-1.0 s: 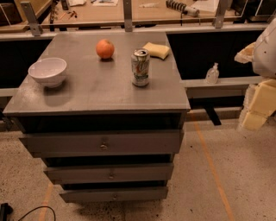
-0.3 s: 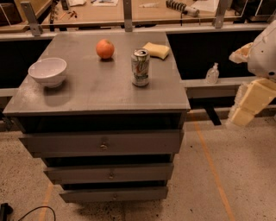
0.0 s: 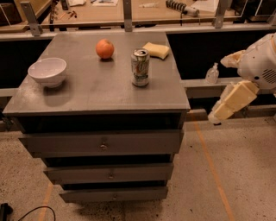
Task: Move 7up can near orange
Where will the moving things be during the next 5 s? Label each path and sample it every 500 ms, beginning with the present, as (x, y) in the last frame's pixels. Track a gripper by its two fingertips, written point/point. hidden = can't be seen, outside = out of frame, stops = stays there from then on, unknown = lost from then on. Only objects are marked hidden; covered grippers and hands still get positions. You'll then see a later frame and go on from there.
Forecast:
7up can: (141, 67) (141, 67) (141, 67) (141, 67) (141, 67) (141, 67) (140, 67) (140, 65) (139, 64) (132, 56) (124, 48)
robot gripper: (212, 118)/(223, 62) (187, 105)/(206, 60) (168, 93)/(193, 54) (165, 92)/(191, 53) (154, 90)/(184, 55) (140, 83)/(168, 50) (134, 78)/(158, 51) (132, 75)/(151, 54) (130, 71)/(144, 57) (122, 62)/(136, 49) (115, 53)/(128, 41)

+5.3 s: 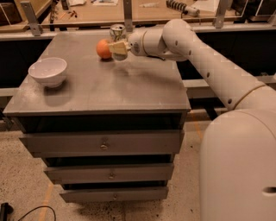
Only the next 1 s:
7up can: (119, 42) (115, 48) (115, 50)
robot gripper: (110, 47)/(122, 36) (105, 53)/(120, 39) (102, 58)/(120, 39)

